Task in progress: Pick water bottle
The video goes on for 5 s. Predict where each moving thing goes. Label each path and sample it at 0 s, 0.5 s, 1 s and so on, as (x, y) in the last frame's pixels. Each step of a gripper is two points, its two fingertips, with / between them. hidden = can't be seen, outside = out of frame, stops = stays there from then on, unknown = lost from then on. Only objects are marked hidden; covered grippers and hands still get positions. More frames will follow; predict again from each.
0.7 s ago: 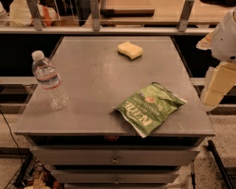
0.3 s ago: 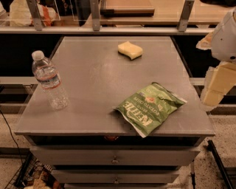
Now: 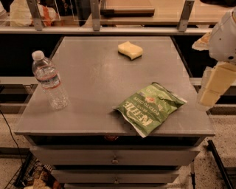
robot gripper: (200, 108)/(192, 47) (179, 110)/(174, 53) (170, 111)/(165, 55) (161, 112)/(158, 57) (142, 114)/(145, 62) (118, 115)/(129, 69) (108, 115)/(122, 70) (100, 115)/(116, 69) (88, 113)/(105, 68) (78, 111)/(94, 65) (70, 108)/(84, 61)

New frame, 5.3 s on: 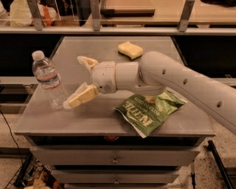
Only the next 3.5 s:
clear plastic water bottle: (51, 81) (51, 81) (51, 81) (50, 81) (52, 78) (55, 71) (58, 56) (59, 47)
robot gripper: (64, 106)/(78, 58) (54, 104)/(66, 58) (45, 100)/(54, 61) (41, 90)/(48, 68) (43, 84)/(50, 66) (47, 75)/(54, 59) (50, 62)/(58, 44) (52, 52)/(60, 34)

